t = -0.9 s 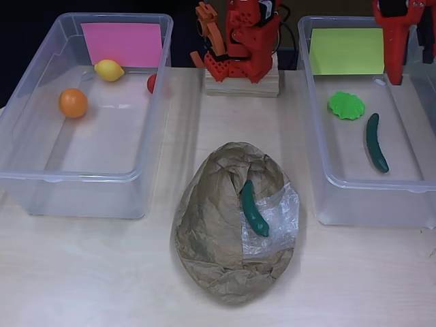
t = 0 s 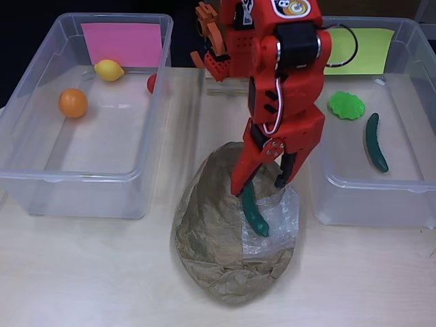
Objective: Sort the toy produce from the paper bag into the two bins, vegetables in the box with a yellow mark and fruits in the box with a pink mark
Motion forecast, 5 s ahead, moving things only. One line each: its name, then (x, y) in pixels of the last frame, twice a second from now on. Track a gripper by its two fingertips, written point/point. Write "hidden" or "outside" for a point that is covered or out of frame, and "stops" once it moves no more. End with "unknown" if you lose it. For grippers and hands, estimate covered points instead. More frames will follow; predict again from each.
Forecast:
short dark green toy cucumber: (253, 210) (253, 210) (251, 214) (270, 159) (324, 85) (336, 80) (329, 108) (328, 117) stops
gripper: (283, 187)/(247, 195) (268, 205)/(237, 216) (257, 212)/(246, 217) (259, 171)/(255, 172) (335, 70)/(331, 71) (337, 92)/(333, 93) (353, 92)/(320, 104) (382, 100)/(381, 102) (248, 146)/(248, 146) (233, 143)/(233, 143) (238, 128)/(238, 128)

